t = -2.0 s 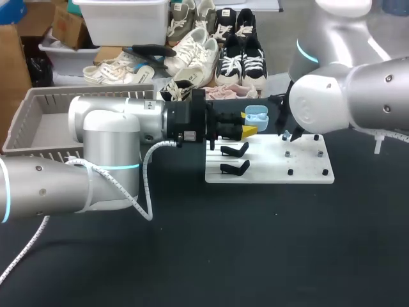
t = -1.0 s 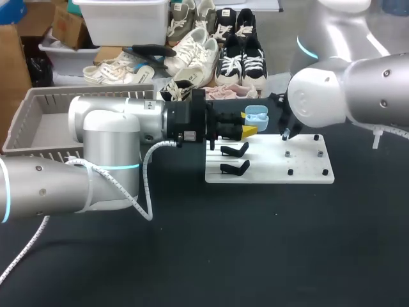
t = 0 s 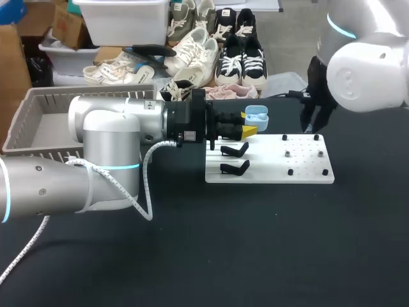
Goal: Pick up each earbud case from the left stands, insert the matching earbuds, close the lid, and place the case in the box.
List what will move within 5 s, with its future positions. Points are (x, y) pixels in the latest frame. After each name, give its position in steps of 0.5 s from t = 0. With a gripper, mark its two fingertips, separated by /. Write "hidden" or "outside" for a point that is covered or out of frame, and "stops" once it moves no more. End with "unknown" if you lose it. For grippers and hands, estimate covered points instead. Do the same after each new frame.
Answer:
light blue earbud: (309, 129) (310, 134) (314, 132) (300, 122) (283, 114) (269, 111) (264, 112) (261, 114) (257, 114) stops
robot's right gripper: (306, 130)/(312, 131) (306, 138)/(312, 137) (311, 135)/(318, 133) (295, 123)/(302, 121) (278, 114)/(284, 112) (266, 112)/(272, 110) (261, 112)/(267, 110) (257, 115)/(263, 113) (253, 114)/(259, 113) stops

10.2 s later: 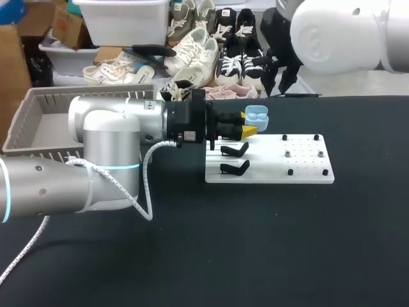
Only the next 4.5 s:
light blue earbud case: (256, 119) (256, 119) (256, 119) (256, 120) (256, 121) (224, 108) (162, 108) (121, 113) (126, 128) (118, 134)
robot's left gripper: (255, 121)/(256, 128) (255, 121)/(256, 128) (255, 121)/(256, 128) (255, 121)/(256, 128) (255, 121)/(256, 128) (229, 107)/(231, 115) (156, 107)/(159, 114) (113, 115)/(117, 121) (118, 106)/(123, 114) (124, 98)/(131, 117)
robot's right gripper: (269, 93)/(280, 91) (270, 95)/(281, 94) (260, 101)/(271, 100) (258, 106)/(268, 104) (266, 102)/(277, 101) (313, 117)/(324, 119) (316, 121)/(327, 124) (307, 120)/(318, 122) (306, 125)/(316, 129) (307, 120)/(318, 123)

